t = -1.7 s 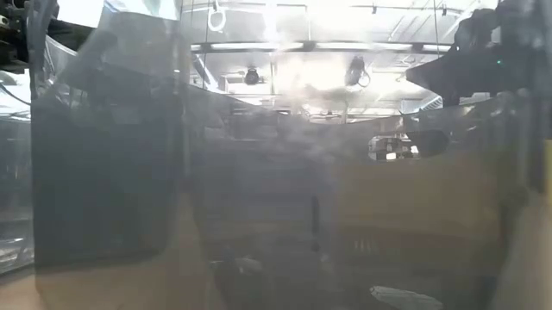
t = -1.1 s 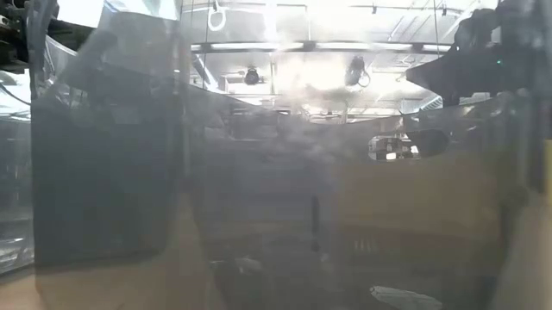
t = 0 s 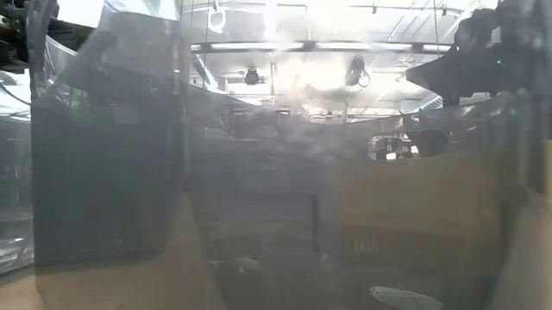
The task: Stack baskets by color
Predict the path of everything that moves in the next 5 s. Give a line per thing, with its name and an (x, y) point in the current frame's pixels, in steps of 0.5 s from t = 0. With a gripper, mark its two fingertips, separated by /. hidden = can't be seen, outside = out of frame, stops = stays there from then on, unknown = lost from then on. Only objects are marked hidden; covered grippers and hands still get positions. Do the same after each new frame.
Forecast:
robot's right gripper: (408, 74)/(408, 76) (408, 74)/(408, 76) (408, 74)/(408, 76) (408, 74)/(408, 76) (408, 74)/(408, 76) (408, 63)/(408, 65) (393, 51)/(393, 51) (344, 52)/(344, 53) (282, 67)/(284, 77) (242, 63)/(248, 77) (194, 34)/(203, 49)

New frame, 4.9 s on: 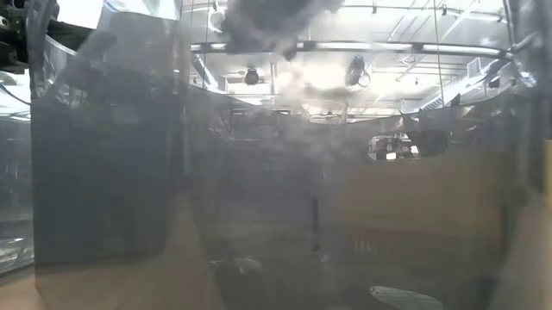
clear plastic basket: (233, 177) (233, 177) (233, 177) (233, 173) (235, 164) (236, 149) (237, 135) (240, 114) (249, 84) (281, 57) (297, 65)
clear plastic basket: (298, 177) (298, 177) (298, 177) (298, 175) (300, 171) (306, 170) (312, 169) (317, 169) stops
robot's right gripper: (207, 32)/(215, 48) (143, 65)/(156, 75) (118, 97)/(132, 103) (128, 117)/(141, 121) (146, 139)/(152, 139) (155, 137)/(155, 137) (183, 109)/(183, 109) (207, 81)/(207, 81) (243, 42)/(243, 42) (310, 8)/(309, 9) (339, 2)/(338, 3)

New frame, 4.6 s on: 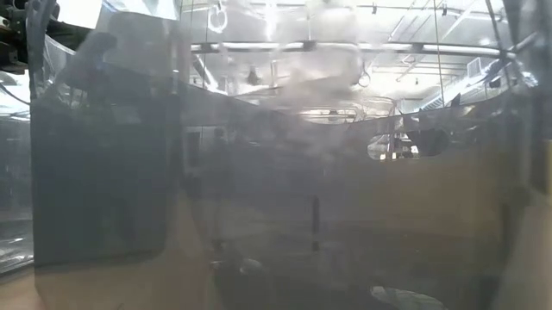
clear plastic basket: (289, 52) (299, 68) (307, 86) (310, 105) (312, 124) (314, 136) (314, 136) (314, 136) (314, 136) (321, 132) (323, 131)
clear plastic basket: hidden hidden hidden hidden hidden hidden hidden hidden hidden (315, 164) (310, 143)
robot's right gripper: (324, 3)/(324, 4) (337, 8)/(336, 9) (341, 12)/(337, 20) (330, 20)/(325, 29) (305, 63)/(305, 66) (323, 106)/(326, 107) (331, 137)/(341, 138) (334, 168)/(344, 168) (337, 177)/(340, 177) (334, 164)/(335, 164) (316, 133)/(316, 133)

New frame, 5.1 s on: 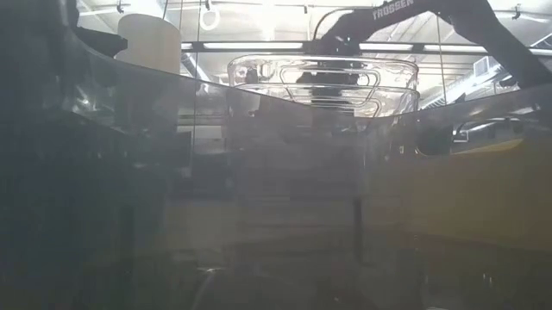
clear plastic basket: (323, 131) (323, 131) (323, 131) (323, 131) (354, 127) (376, 123) (380, 124) (381, 126) (381, 126) (389, 123) (392, 122)
clear plastic basket: (323, 165) (323, 165) (323, 165) (323, 165) (354, 164) (376, 162) (380, 162) (381, 162) (381, 162) (389, 161) (392, 160)
clear plastic basket: (309, 138) (308, 93) (307, 48) (309, 16) (355, 40) (377, 68) (379, 73) (379, 73) (384, 39) (390, 66) (392, 82)
robot's right gripper: (313, 124)/(313, 124) (301, 84)/(301, 84) (293, 55)/(293, 55) (293, 39)/(293, 39) (305, 70)/(304, 71) (304, 102)/(301, 104) (305, 101)/(298, 103) (311, 103)/(310, 103) (303, 99)/(302, 99) (314, 110)/(311, 113) (316, 113)/(311, 119)

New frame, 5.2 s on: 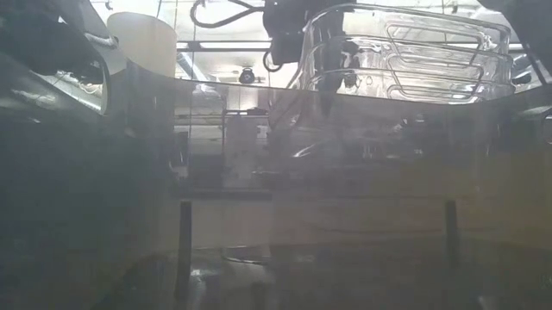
smoky gray basket: (278, 193) (278, 193) (278, 193) (278, 193) (278, 193) (278, 193) (278, 193) (278, 193) (278, 193) (279, 193) (290, 154)
clear plastic basket: (392, 122) (388, 124) (341, 143) (330, 147) (328, 147) stops
clear plastic basket: (392, 160) (388, 158) (341, 166) (330, 167) (328, 168) stops
clear plastic basket: (392, 84) (388, 90) (339, 124) (327, 132) (324, 133) stops
robot's right gripper: (317, 113)/(309, 120) (322, 147)/(311, 144) (296, 145)/(291, 136) (288, 130)/(286, 121) (261, 66)/(261, 74) outside/(227, 27) outside/(230, 25) outside/(193, 4) (270, 47)/(267, 85) (347, 141)/(327, 155) (322, 154)/(321, 154)

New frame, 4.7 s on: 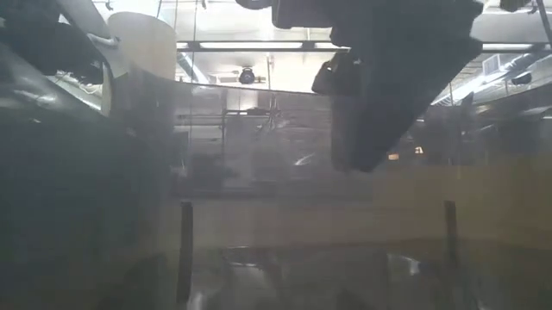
smoky gray basket: (279, 193) (297, 128) (315, 62) (331, 43) (346, 55) (400, 96) (378, 61) (332, 74) (327, 64) (317, 45) (300, 28)
robot's left gripper: (116, 42)/(112, 40) (116, 42)/(112, 40) (116, 42)/(113, 40) (116, 31)/(113, 28) (123, 29)/(122, 27) (140, 44)/(137, 40) (134, 16)/outside outside outside outside outside
robot's right gripper: (354, 168)/(337, 171) (297, 87)/(296, 88) (287, 35)/(287, 35) (291, 57)/(291, 57) (302, 68)/(302, 68) (338, 112)/(338, 112) (324, 83)/(323, 83) (294, 102)/(294, 102) (308, 105)/(308, 105) (313, 91)/(313, 91) (298, 63)/(297, 64)

